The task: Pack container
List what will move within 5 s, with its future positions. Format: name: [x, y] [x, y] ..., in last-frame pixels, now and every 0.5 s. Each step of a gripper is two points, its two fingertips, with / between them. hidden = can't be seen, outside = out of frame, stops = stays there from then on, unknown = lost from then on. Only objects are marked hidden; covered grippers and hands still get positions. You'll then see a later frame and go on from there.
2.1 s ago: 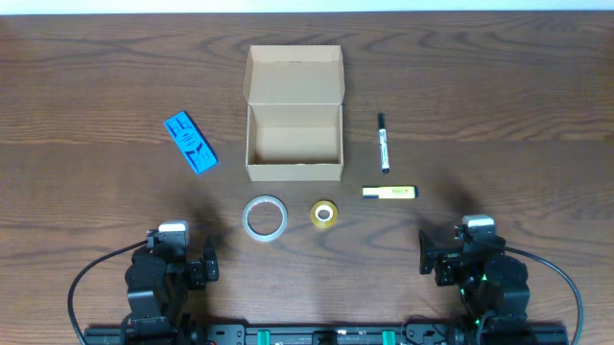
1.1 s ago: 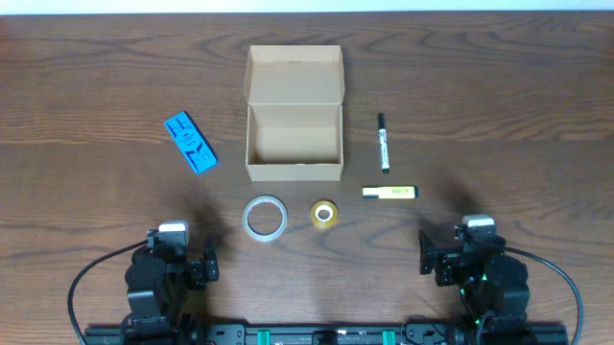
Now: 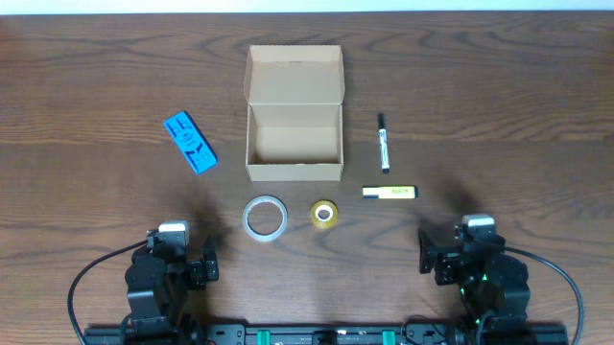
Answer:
black and white marker: [383, 143] [383, 143] [383, 143] [383, 143] [383, 143] [383, 143] [388, 141] [379, 126] [329, 113] [295, 142] [290, 149]
robot's right gripper: [421, 231]/[469, 226] [418, 183]/[467, 179] [384, 132]/[432, 134] [373, 142]/[417, 143] [369, 131]/[410, 131] [374, 145]/[401, 144] [387, 145]/[388, 145] [384, 122]/[385, 121] [299, 111]/[300, 110] [298, 138]/[298, 137] [291, 140]/[302, 126]

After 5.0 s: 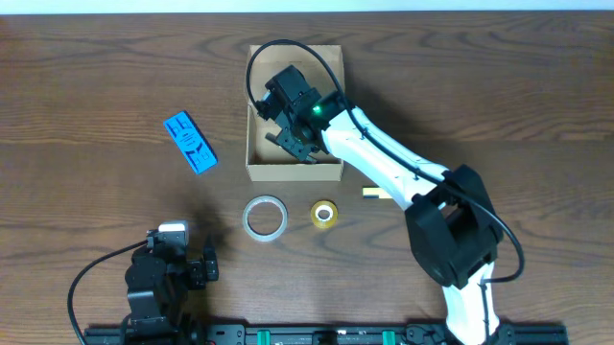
yellow highlighter: [390, 193] [390, 193] [390, 193] [390, 193] [390, 193] [390, 195] [390, 205] [396, 189] [387, 122] [327, 121] [302, 137]
robot's right gripper: [291, 141]/[302, 127] [308, 146]/[344, 106] [373, 187]/[410, 152] [372, 206]/[405, 174] [371, 211]/[402, 182] [378, 211]/[402, 190] [391, 212]/[398, 209] [393, 206]/[399, 204] [381, 122]/[388, 119] [306, 129]/[310, 123] [301, 144]/[305, 138]

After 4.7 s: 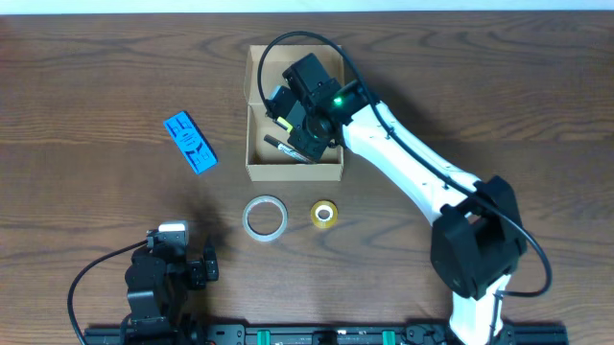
small yellow tape roll: [324, 214] [324, 214] [324, 214] [324, 214] [324, 214] [324, 214] [324, 214] [324, 214] [326, 214] [336, 224] [333, 190]
robot's right gripper: [301, 139]/[305, 133] [300, 148]/[307, 136] [292, 141]/[304, 121] [314, 130]/[338, 107] [349, 185]/[377, 171] [348, 217]/[374, 214] [333, 218]/[357, 221] [328, 216]/[349, 220] [330, 216]/[341, 218] [344, 227]/[346, 227] [342, 192]/[344, 192]

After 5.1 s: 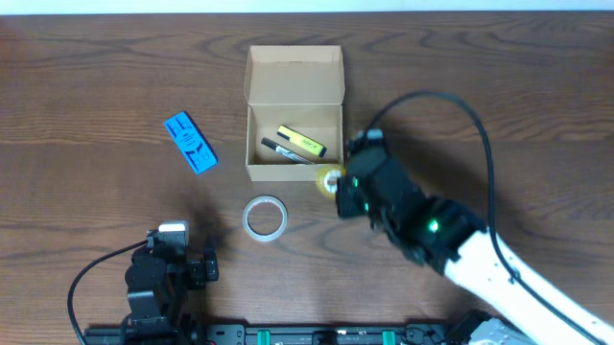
small yellow tape roll: [331, 180] [300, 129] [302, 147] [303, 155] [301, 161] stops
robot's left gripper: [161, 240]/[208, 238] [161, 240]/[208, 238] [161, 240]/[208, 238] [161, 240]/[208, 238] [161, 240]/[208, 238] [160, 240]/[207, 238] [159, 240]/[207, 238] [155, 233]/[204, 227] [155, 168]/[202, 156] [162, 164]/[201, 141] [163, 151]/[200, 127]
robot's right gripper: [341, 173]/[343, 172] [306, 125]/[308, 124] [306, 143]/[307, 141] [292, 152]/[314, 123] [307, 156]/[342, 114] [380, 230]/[426, 196] [404, 261]/[450, 233] [405, 263]/[451, 237] [407, 272]/[452, 247] stops

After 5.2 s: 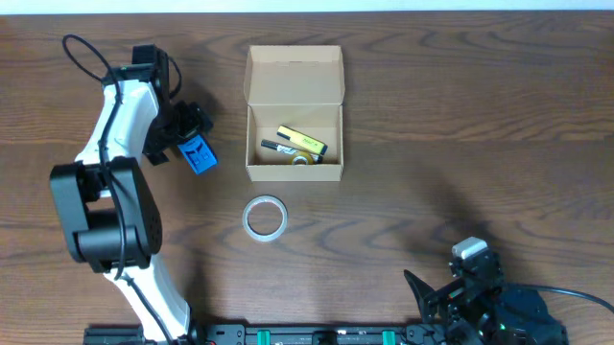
blue whiteboard eraser: [190, 142] [190, 142] [188, 144] [198, 125] [254, 105] [288, 117] [295, 126] [297, 139] stops
robot's left gripper: [167, 158]/[203, 134] [173, 166]/[208, 143] [184, 156]/[199, 146] [178, 135]/[197, 127] [245, 108]/[264, 117] [276, 107]/[293, 124] [284, 128]/[299, 142] [278, 128]/[305, 153] [258, 117]/[294, 139] [207, 147]/[255, 159] [199, 220]/[246, 202]

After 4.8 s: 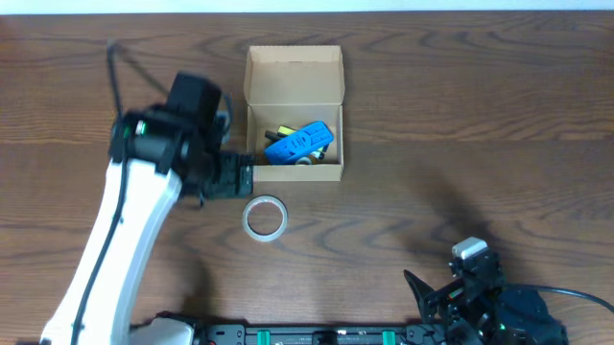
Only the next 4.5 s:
large clear tape ring: [265, 218] [265, 218] [265, 218] [265, 218] [266, 220] [272, 228] [273, 216] [288, 138] [297, 114] [295, 126]
robot's left gripper: [196, 190]/[247, 187] [217, 240]/[255, 211] [239, 250]/[271, 218] [244, 250]/[273, 221] [256, 237]/[263, 231] [258, 246]/[259, 245] [258, 230]/[259, 229] [270, 149]/[270, 148] [279, 123]/[280, 123] [275, 131]/[276, 131]

